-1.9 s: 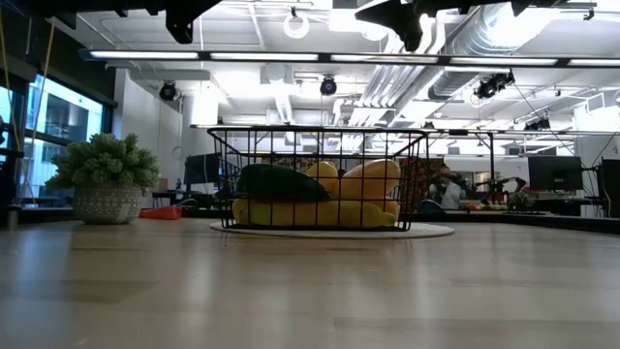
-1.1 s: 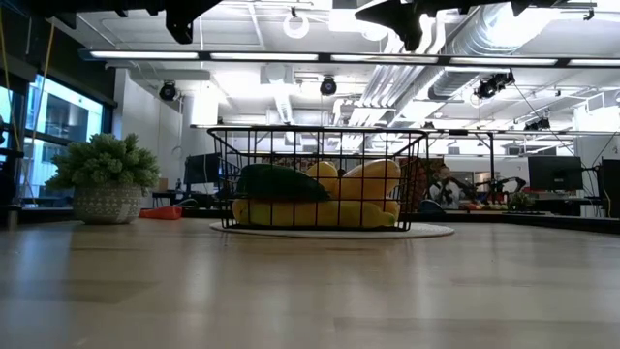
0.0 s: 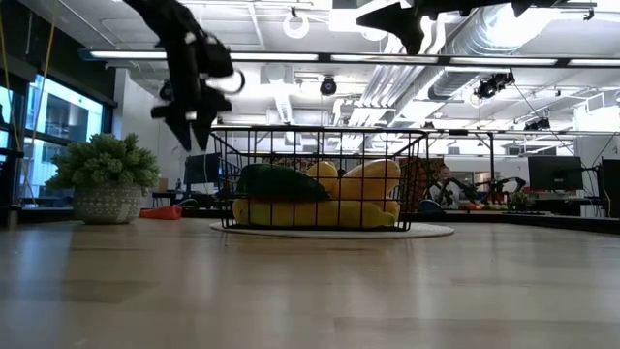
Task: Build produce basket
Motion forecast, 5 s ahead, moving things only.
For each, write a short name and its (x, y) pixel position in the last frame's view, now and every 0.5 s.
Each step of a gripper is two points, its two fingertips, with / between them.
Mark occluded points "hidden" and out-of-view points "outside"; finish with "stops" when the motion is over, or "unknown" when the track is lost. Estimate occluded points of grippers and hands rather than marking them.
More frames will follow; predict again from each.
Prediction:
orange carrot: (156, 213) (156, 213) (159, 213) (166, 213) (166, 213) (167, 213) (189, 193) (223, 142) (229, 88) (236, 34) (248, 8)
robot's left gripper: (191, 149)/(204, 148) (174, 192)/(180, 196) (167, 205)/(167, 210) (176, 211)/(174, 217) (177, 213)/(177, 218) (179, 214)/(179, 217) (188, 208)/(189, 210) (261, 99)/(265, 95) outside outside outside
robot's right gripper: outside/(355, 20) outside/(356, 27) outside/(356, 27) outside/(357, 28) outside/(357, 29) outside/(357, 29) outside/(357, 29) outside/(357, 28) outside/(355, 16) outside outside

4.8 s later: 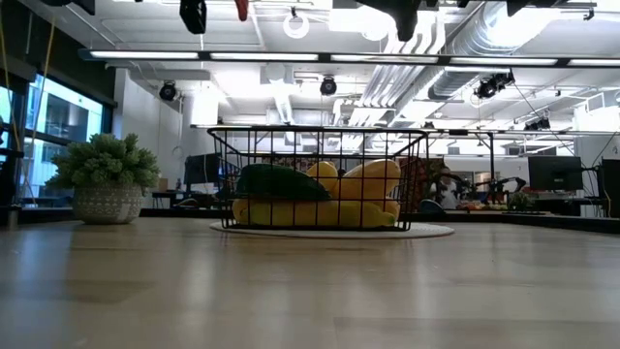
orange carrot: (240, 2) (260, 16) (279, 31) (288, 90) (296, 137) (300, 152) (311, 179) (320, 187) stops
robot's left gripper: outside outside (285, 10)/outside (326, 80)/(326, 74) (318, 130)/(314, 127) (323, 130)/(318, 127) (327, 124)/(321, 116) (312, 35)/(314, 14) outside outside outside

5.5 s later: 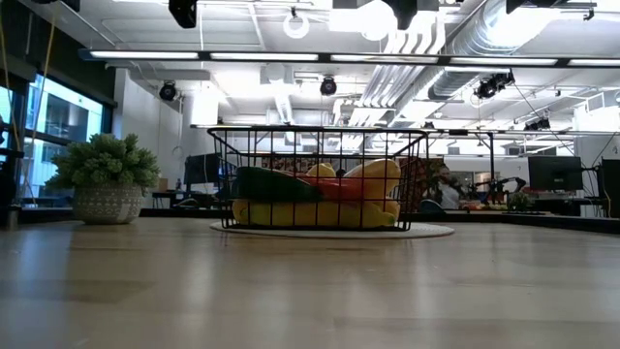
thin green bean pod: hidden hidden hidden hidden hidden hidden hidden (405, 14) (375, 21) (340, 30) (347, 21)
robot's right gripper: outside outside/(403, 9) outside outside outside outside outside (481, 30)/(481, 31) (326, 2)/(326, 2) (329, 15)/(329, 15) outside

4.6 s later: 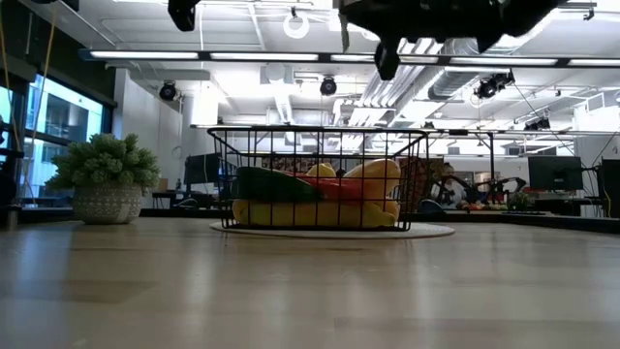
thin green bean pod: (344, 27) (348, 19) (349, 27) (356, 104) hidden hidden hidden hidden hidden hidden hidden
robot's right gripper: (337, 15)/(337, 15) outside (348, 2)/(348, 2) (345, 87)/(345, 87) (343, 152)/(344, 152) (338, 155)/(340, 157) (377, 110)/(378, 117) outside/(370, 3) outside/(369, 7) outside/(369, 5) outside

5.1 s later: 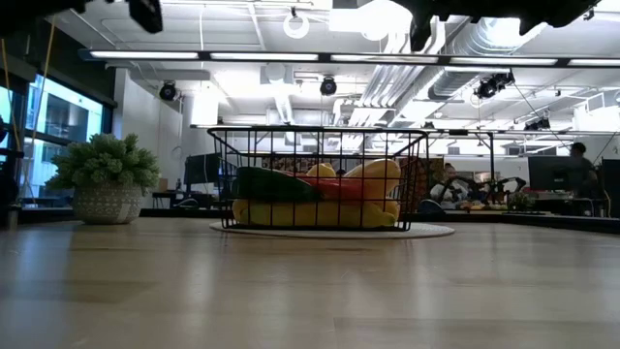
robot's left gripper: outside outside (137, 2)/(137, 2) (149, 37)/(149, 37) (153, 43)/(153, 43) stops
robot's right gripper: outside outside outside outside (478, 23)/(478, 23) (484, 94)/(484, 94) (479, 103)/(479, 103) stops

